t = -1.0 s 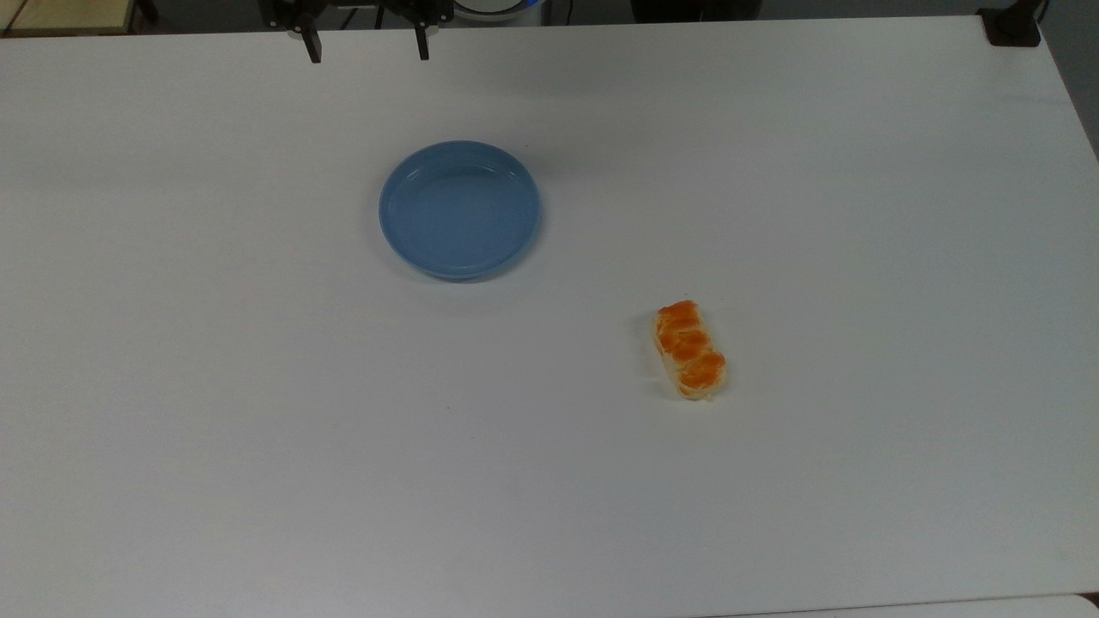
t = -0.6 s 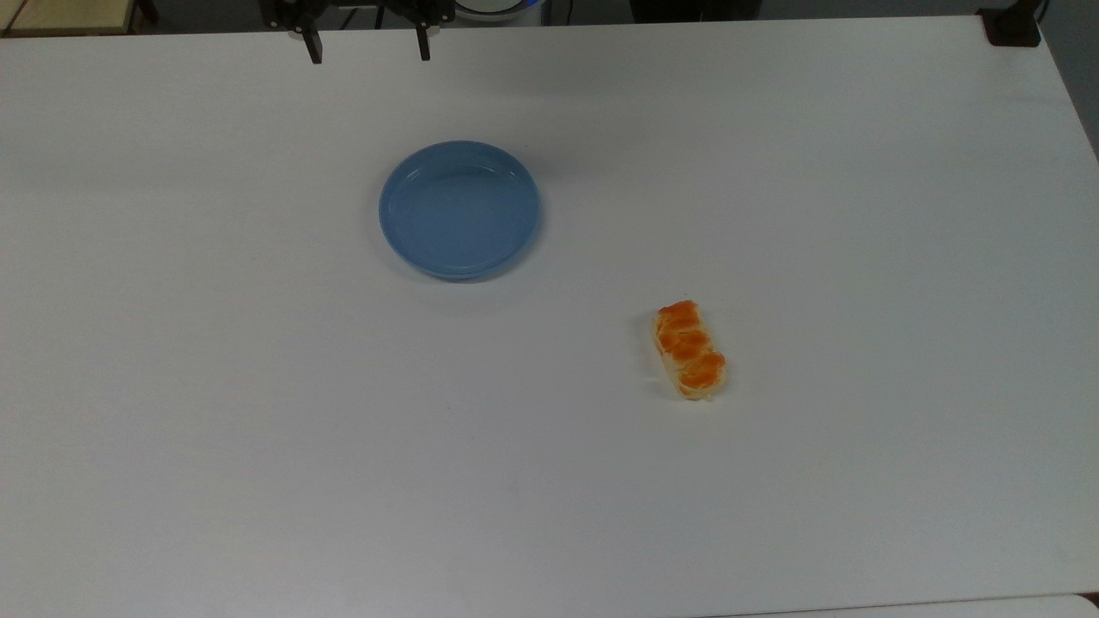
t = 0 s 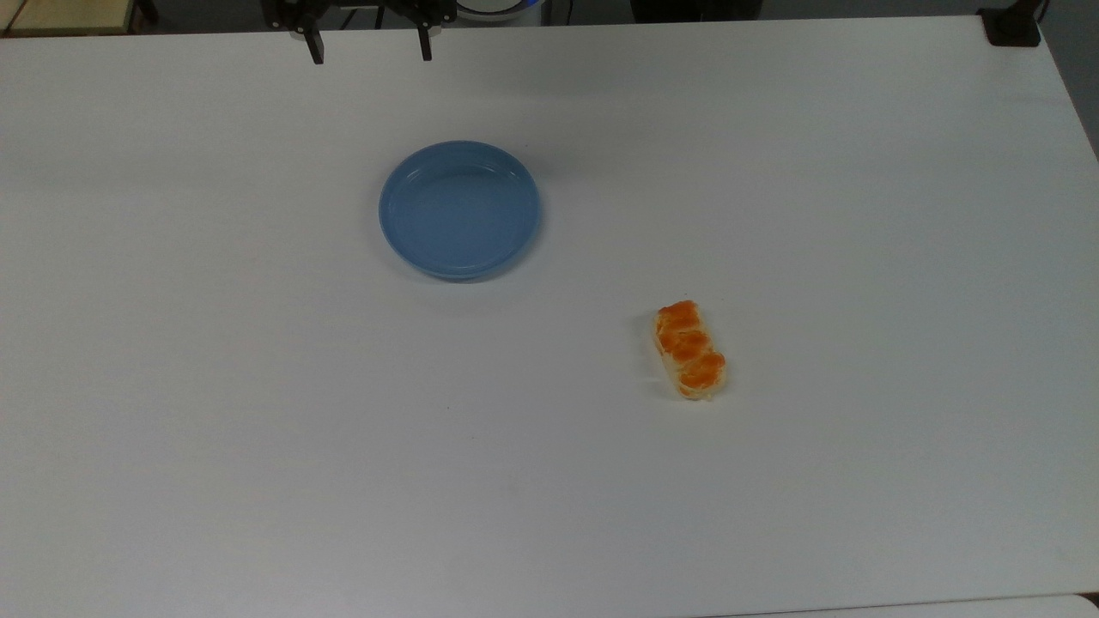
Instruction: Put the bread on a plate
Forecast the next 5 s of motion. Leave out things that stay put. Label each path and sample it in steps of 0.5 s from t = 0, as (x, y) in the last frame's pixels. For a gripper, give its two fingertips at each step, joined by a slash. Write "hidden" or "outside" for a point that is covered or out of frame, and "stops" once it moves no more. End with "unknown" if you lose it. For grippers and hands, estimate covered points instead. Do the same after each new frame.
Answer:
gripper: (325, 57)/(422, 54) (344, 64)/(439, 58) (356, 90)/(452, 83) (410, 153)/(504, 141) (517, 205)/(603, 183) (586, 263)/(663, 239) (623, 311)/(697, 292) (642, 340)/(716, 323) (644, 354)/(717, 338) (657, 356)/(728, 339) (670, 361)/(715, 350)

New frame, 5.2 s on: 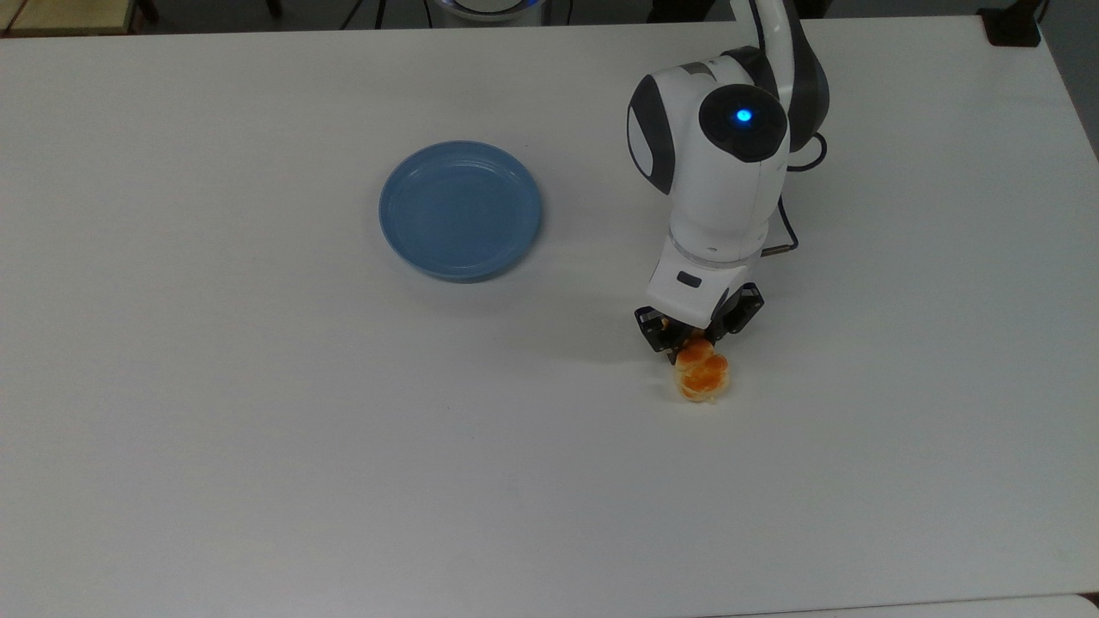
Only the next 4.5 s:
golden bread roll: (692, 354) (680, 355) (584, 312) (516, 235) (481, 209) (467, 210) stops
gripper: (678, 361)/(708, 354) (674, 363)/(691, 360) (574, 318)/(596, 315) (495, 229)/(518, 224) (465, 208)/(488, 204) (452, 214)/(483, 210) (431, 217)/(502, 207) (401, 195)/(483, 190) (368, 118)/(463, 119) (345, 106)/(440, 110)

